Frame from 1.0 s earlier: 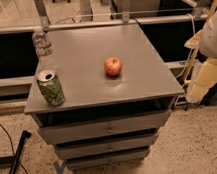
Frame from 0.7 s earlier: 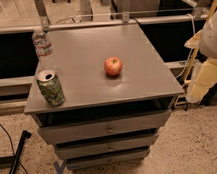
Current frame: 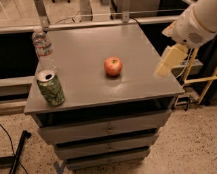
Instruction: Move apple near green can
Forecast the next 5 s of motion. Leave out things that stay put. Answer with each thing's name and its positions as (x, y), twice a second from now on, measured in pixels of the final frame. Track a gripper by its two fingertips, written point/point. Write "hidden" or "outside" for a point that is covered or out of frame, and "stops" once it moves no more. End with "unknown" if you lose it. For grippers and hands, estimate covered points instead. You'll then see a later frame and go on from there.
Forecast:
red apple: (113, 66) (113, 66) (113, 66) (113, 66) (113, 66) (113, 66) (113, 66) (114, 65) (115, 62) (104, 58) (88, 63)
robot gripper: (157, 76)/(163, 33) (136, 64)/(145, 28) (127, 64)/(135, 31) (120, 67)/(129, 35) (112, 73)/(121, 42) (108, 80)/(116, 49) (104, 82)/(114, 53) (106, 78)/(111, 57) (108, 70)/(110, 57) (97, 66)/(100, 52) (82, 71)/(85, 57)

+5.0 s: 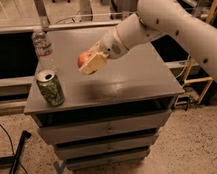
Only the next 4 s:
red apple: (88, 63) (90, 66) (86, 75) (79, 83) (77, 88) (79, 91) stops
robot gripper: (82, 71)/(85, 57) (83, 75)/(86, 60) (79, 83)/(83, 68) (73, 93)/(76, 74) (72, 99)/(75, 79) (73, 103)/(76, 82) (75, 108)/(77, 78) (82, 111)/(83, 71) (98, 105)/(96, 66)

